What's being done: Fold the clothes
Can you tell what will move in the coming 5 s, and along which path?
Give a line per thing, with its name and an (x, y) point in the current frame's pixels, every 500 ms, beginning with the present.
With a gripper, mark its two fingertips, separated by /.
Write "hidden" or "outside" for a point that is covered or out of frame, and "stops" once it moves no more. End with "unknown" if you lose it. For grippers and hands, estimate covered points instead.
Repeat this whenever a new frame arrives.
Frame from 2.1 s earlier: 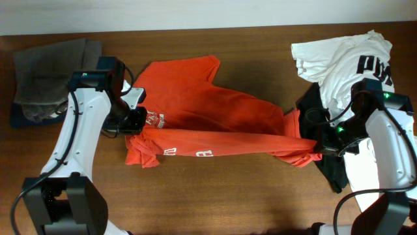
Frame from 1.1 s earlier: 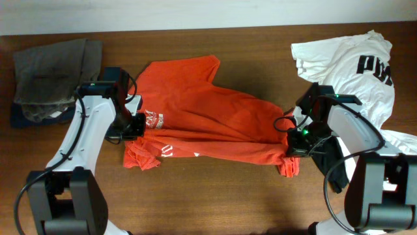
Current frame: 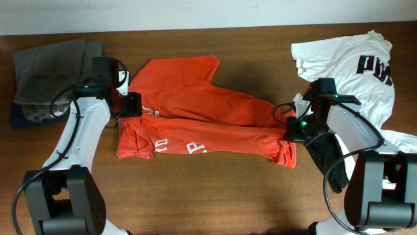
red T-shirt with white lettering: (197, 115) (196, 114) (196, 114) (196, 114) (196, 114) (196, 108) (199, 105) stops
robot's left gripper: (117, 110)/(138, 108) (114, 66)/(138, 66) (135, 67)/(157, 69) (136, 71)/(158, 73) (136, 73)/(158, 75) (135, 73)/(157, 75) (135, 74)/(157, 75) (136, 73)/(157, 76) (135, 73)/(157, 76) (119, 73)/(142, 73) (119, 74)/(142, 73)
robot's right gripper: (284, 138)/(288, 139) (279, 93)/(307, 93) (281, 100)/(302, 100) (283, 116)/(300, 120) (284, 111)/(295, 114) (288, 78)/(288, 78) (301, 82)/(301, 82) (312, 82)/(312, 82) (305, 67)/(330, 72) (267, 83)/(286, 81) (264, 92)/(278, 90)

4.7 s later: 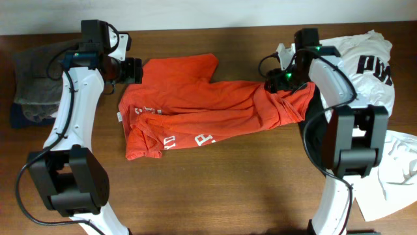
red T-shirt with white lettering: (201, 106) (201, 106) (200, 106) (201, 106) (209, 106) (215, 108) (215, 108) (215, 108) (215, 108) (213, 106) (209, 102)
robot's left gripper: (119, 73)/(142, 73) (119, 74)/(142, 73) (119, 74)/(142, 73) (120, 80)/(142, 79) (121, 106)/(143, 105) (148, 125)/(166, 127) (163, 145)/(181, 148) (167, 151)/(179, 153) (171, 150)/(171, 150) (160, 116)/(160, 116) (116, 94)/(116, 94)
robot's right gripper: (265, 88)/(281, 86) (260, 94)/(274, 92) (275, 97)/(275, 97) (298, 106)/(298, 106) (324, 103)/(325, 103) (325, 106)/(325, 106) (325, 106)/(326, 106) (325, 106)/(325, 106) (325, 106)/(325, 106) (324, 106)/(324, 106) (330, 103)/(330, 103)

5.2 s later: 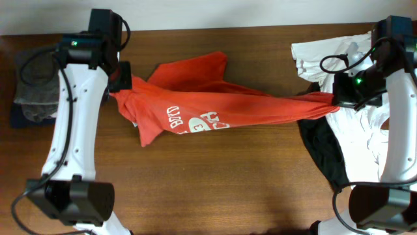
red T-shirt with white lettering: (207, 101) (202, 96) (210, 110) (219, 128) (220, 134) (222, 137) (224, 139) (225, 139) stops
robot's left gripper: (111, 86)/(111, 86) (98, 70)/(98, 70) (104, 95)/(104, 95) (124, 117)/(124, 117) (134, 131)/(134, 131) (141, 120)/(141, 120) (135, 119)/(148, 119) (129, 101)/(157, 101) (132, 100)/(159, 100) stops
robot's right gripper: (333, 103)/(333, 103) (335, 107)/(335, 107) (337, 127)/(338, 127) (328, 152)/(328, 152) (322, 159)/(322, 159) (320, 156)/(320, 156) (316, 161)/(325, 165) (320, 143)/(334, 149) (336, 129)/(349, 135) (339, 131)/(339, 131) (339, 117)/(339, 117)

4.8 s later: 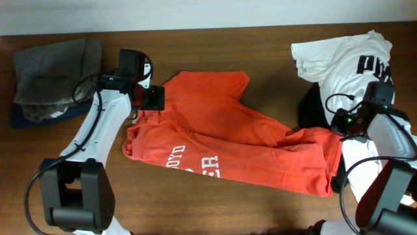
red T-shirt with white lettering: (227, 140) (228, 138) (228, 137) (228, 137) (228, 137) (218, 131) (201, 121) (187, 112) stops
robot's left gripper: (133, 101)/(160, 101) (138, 77)/(162, 79) (158, 66)/(175, 74) (166, 68)/(180, 79) (170, 74)/(182, 85) (182, 84)/(182, 84) (148, 74)/(148, 74) (126, 79)/(126, 79) stops
robot's right gripper: (337, 128)/(337, 128) (328, 96)/(356, 106) (324, 102)/(351, 112) (324, 102)/(351, 112) (323, 104)/(350, 113) (323, 104)/(349, 114) (321, 103)/(348, 112) (291, 82)/(315, 84) (269, 99)/(288, 100) (259, 103)/(272, 103) (265, 105)/(266, 105)

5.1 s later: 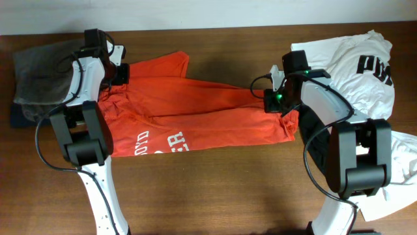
robot's left gripper: (125, 80)/(125, 80) (125, 80)/(125, 80) (125, 80)/(125, 80) (124, 80)/(124, 80) (118, 72)/(128, 73) (140, 40)/(158, 46) (173, 49)/(189, 57) (174, 49)/(189, 57) (181, 55)/(181, 55) (169, 27)/(169, 27) (168, 37)/(168, 37)
robot's right gripper: (266, 108)/(266, 108) (276, 120)/(277, 120) (289, 133)/(290, 133) (280, 119)/(302, 121) (286, 88)/(305, 87) (285, 90)/(304, 88) (285, 95)/(303, 94) (285, 95)/(303, 94) (284, 92)/(303, 91) (282, 86)/(300, 85) (277, 93)/(294, 92)

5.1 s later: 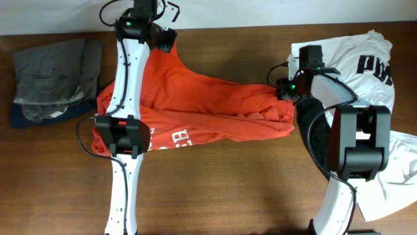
red T-shirt with white lettering: (182, 107) (182, 107) (182, 102) (182, 95) (182, 101) (182, 104) (182, 105) (184, 110) (184, 111) (189, 116) (190, 116)
robot's left gripper: (168, 38)/(168, 38) (168, 38)/(168, 38) (165, 37)/(165, 37) (151, 27)/(151, 27) (148, 59)/(148, 59) (143, 64)/(143, 64) (140, 60)/(140, 60) (141, 91)/(141, 91) (133, 85)/(133, 85) (131, 116)/(131, 116) (115, 114)/(143, 116)
robot's right gripper: (277, 92)/(293, 91) (285, 83)/(285, 83) (293, 65)/(293, 65) (299, 71)/(299, 71) (301, 81)/(301, 81) (299, 88)/(299, 88) stops

